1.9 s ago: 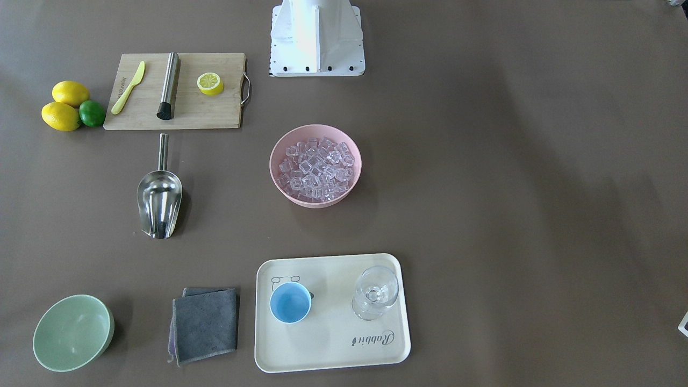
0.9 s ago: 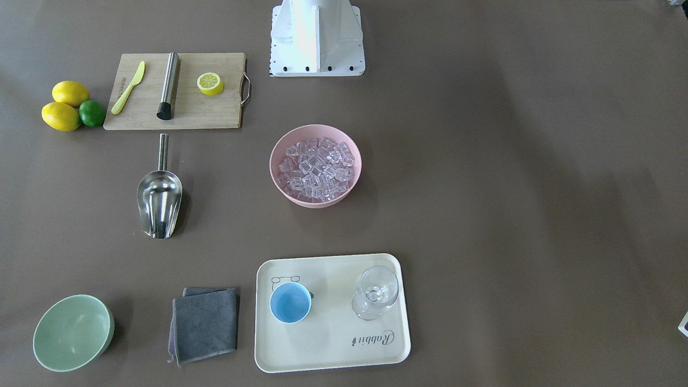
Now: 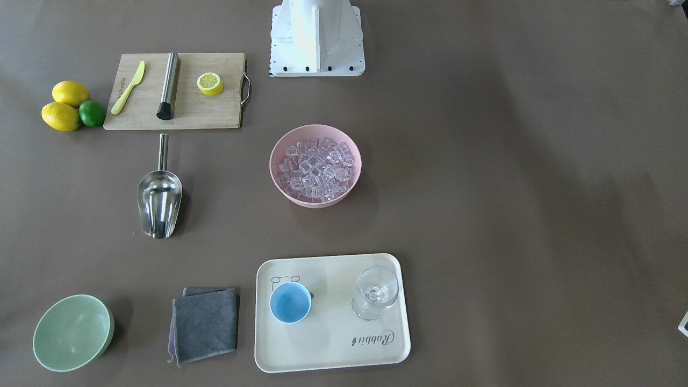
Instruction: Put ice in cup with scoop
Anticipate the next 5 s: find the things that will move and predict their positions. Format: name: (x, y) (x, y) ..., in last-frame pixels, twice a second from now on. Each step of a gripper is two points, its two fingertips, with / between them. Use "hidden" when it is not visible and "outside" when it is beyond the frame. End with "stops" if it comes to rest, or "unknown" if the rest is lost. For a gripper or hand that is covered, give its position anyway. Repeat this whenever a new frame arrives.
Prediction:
robot's left gripper: outside outside outside outside outside/(667, 122) (646, 145)/(613, 127) (617, 162)/(585, 139) (563, 181)/(534, 152) (498, 189)/(477, 158) (459, 195)/(443, 163) (433, 198)/(420, 165)
robot's right gripper: outside (35, 158)/outside (50, 155)/(6, 152) (82, 159)/(38, 156) (165, 148)/(124, 146) (190, 141)/(151, 143) (183, 146)/(144, 149) (177, 151)/(141, 152) (182, 148)/(152, 149) (180, 147)/(150, 150) (175, 150)/(154, 151)

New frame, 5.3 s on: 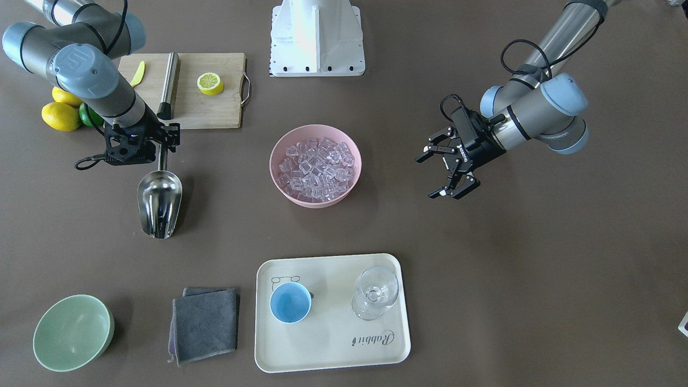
metal scoop: (160, 196) (158, 195) (157, 194) (154, 193) (123, 171) (160, 144) (201, 117) (234, 97) (243, 100) (253, 105) (260, 111)
robot's left gripper: (420, 198)/(409, 166) (390, 190)/(382, 157) (378, 187)/(372, 154) (373, 187)/(367, 154) (372, 184)/(366, 151) (374, 173)/(367, 140) (371, 170)/(364, 137) (376, 167)/(369, 135) (378, 163)/(371, 132) (383, 165)/(375, 134) (384, 171)/(376, 140)
robot's right gripper: (172, 151)/(156, 152) (169, 153)/(155, 154) (167, 153)/(159, 154) (159, 140)/(149, 140) (124, 126)/(113, 129) (157, 93)/(148, 99) (193, 55)/(184, 61) (209, 51)/(200, 57) (211, 54)/(203, 62) (210, 63)/(203, 71) (215, 71)/(209, 79)

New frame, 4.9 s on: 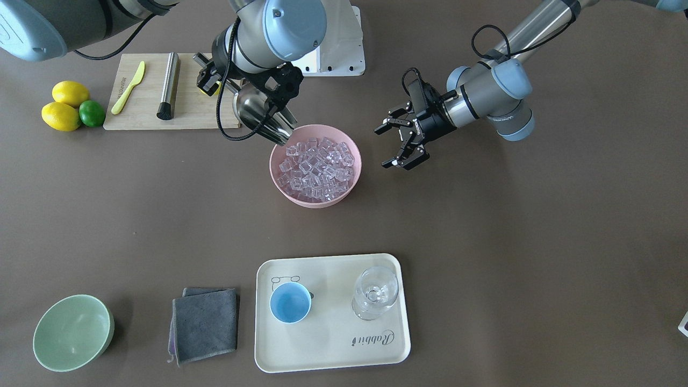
metal scoop: (259, 109) (263, 117) (267, 125) (271, 131) (274, 131) (278, 130) (284, 134) (289, 139) (292, 143) (295, 147) (300, 150)
small cluster of clear ice cubes: (312, 164) (312, 164) (312, 164) (312, 164) (312, 164) (313, 164) (316, 166) (321, 167) (327, 169) (332, 171) (338, 170)
robot's left gripper: (383, 169)/(376, 138) (383, 176)/(375, 146) (384, 180)/(375, 150) (387, 182)/(378, 152) (388, 183)/(379, 152) (391, 187)/(381, 157) (396, 192)/(385, 161) (390, 191)/(380, 160) (379, 191)/(370, 160) stops
robot's right gripper: (212, 69)/(206, 77) (219, 77)/(212, 85) (225, 89)/(219, 97) (227, 92)/(221, 100) (231, 92)/(225, 100) (237, 89)/(231, 97) (244, 96)/(238, 103) (248, 103)/(243, 110) (251, 110)/(246, 117) (256, 115)/(250, 122) (259, 124)/(254, 131)

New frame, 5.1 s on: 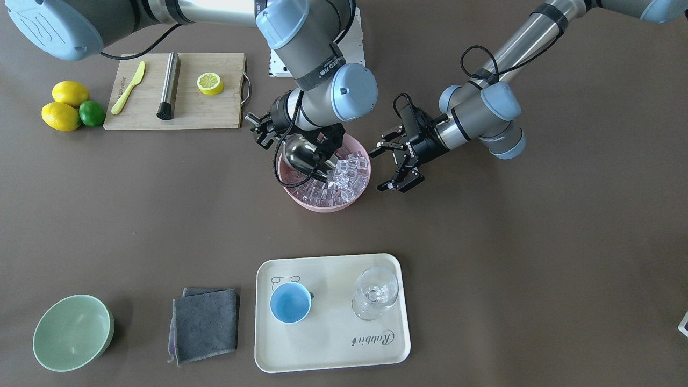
metal scoop: (301, 151) (303, 151) (303, 151) (301, 151) (301, 144) (303, 132) (301, 130) (299, 129) (296, 131) (293, 136) (274, 159)
small cluster of clear ice cubes: (340, 170) (342, 168) (343, 165) (342, 160) (338, 152) (331, 138) (322, 137) (313, 138) (306, 141) (301, 145) (281, 168)
robot's left gripper: (380, 192)/(371, 161) (383, 192)/(374, 161) (389, 194)/(380, 162) (391, 194)/(383, 162) (390, 193)/(382, 162) (391, 194)/(382, 162) (391, 195)/(382, 163) (392, 196)/(383, 165) (396, 200)/(386, 168) (397, 201)/(386, 168) (425, 188)/(410, 156)
robot's right gripper: (259, 127)/(254, 134) (257, 132)/(253, 140) (261, 131)/(257, 139) (256, 134)/(252, 142) (251, 132)/(248, 140) (256, 121)/(253, 129) (255, 123)/(253, 132) (252, 123)/(250, 131) (248, 121)/(245, 130) (248, 126)/(244, 135) (244, 137)/(239, 146)

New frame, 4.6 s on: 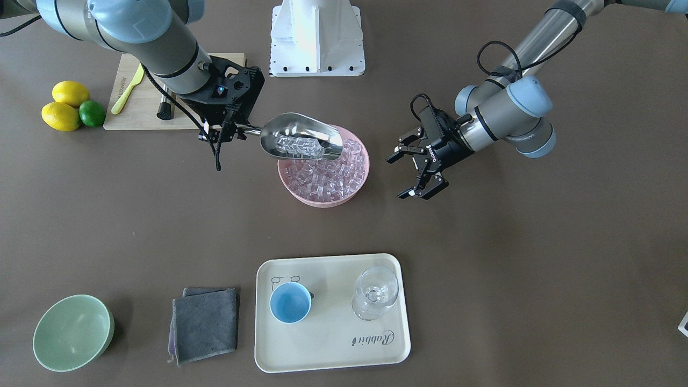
metal scoop: (292, 137) (270, 164) (237, 189) (219, 208) (246, 216) (262, 211) (270, 211) (273, 217) (277, 224) (280, 226) (283, 227)
small cluster of clear ice cubes: (300, 146) (277, 172) (243, 199) (223, 219) (250, 224) (265, 221) (273, 227) (277, 243) (281, 259) (286, 277) (290, 295)
robot's left gripper: (400, 199)/(388, 167) (432, 187)/(416, 156) (492, 174)/(468, 143) (567, 161)/(537, 134) (627, 156)/(592, 134) (684, 156)/(648, 140) outside outside outside outside outside
robot's right gripper: (247, 128)/(243, 137) (242, 138)/(236, 147) (218, 146)/(209, 152) (216, 153)/(206, 156) (247, 157)/(237, 159) (265, 152)/(255, 153) (273, 146)/(263, 147) (277, 153)/(267, 154) (281, 158)/(271, 159) (287, 165)/(276, 166) (289, 163)/(279, 164)

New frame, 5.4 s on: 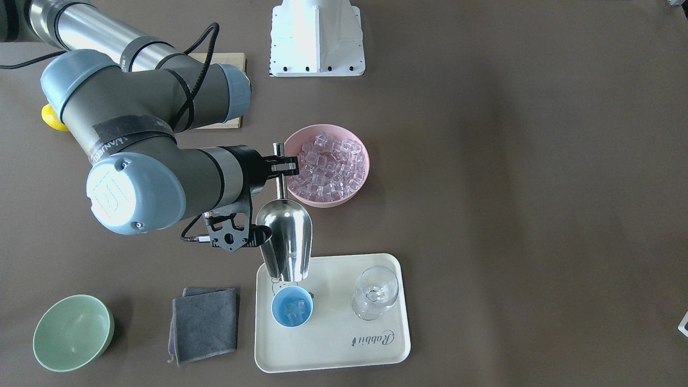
metal scoop: (285, 228) (257, 209) (229, 190) (197, 174) (164, 169) (157, 182) (151, 195) (150, 201) (156, 200) (163, 197) (170, 195)
robot's right gripper: (291, 162)/(280, 163) (290, 162)/(280, 163) (269, 144)/(259, 146) (199, 111)/(190, 113) (165, 118)/(157, 121) (160, 129)/(152, 131) (163, 151)/(155, 152) (163, 157)/(154, 158) (173, 156)/(165, 157) (178, 155)/(171, 155) (183, 150)/(174, 151)

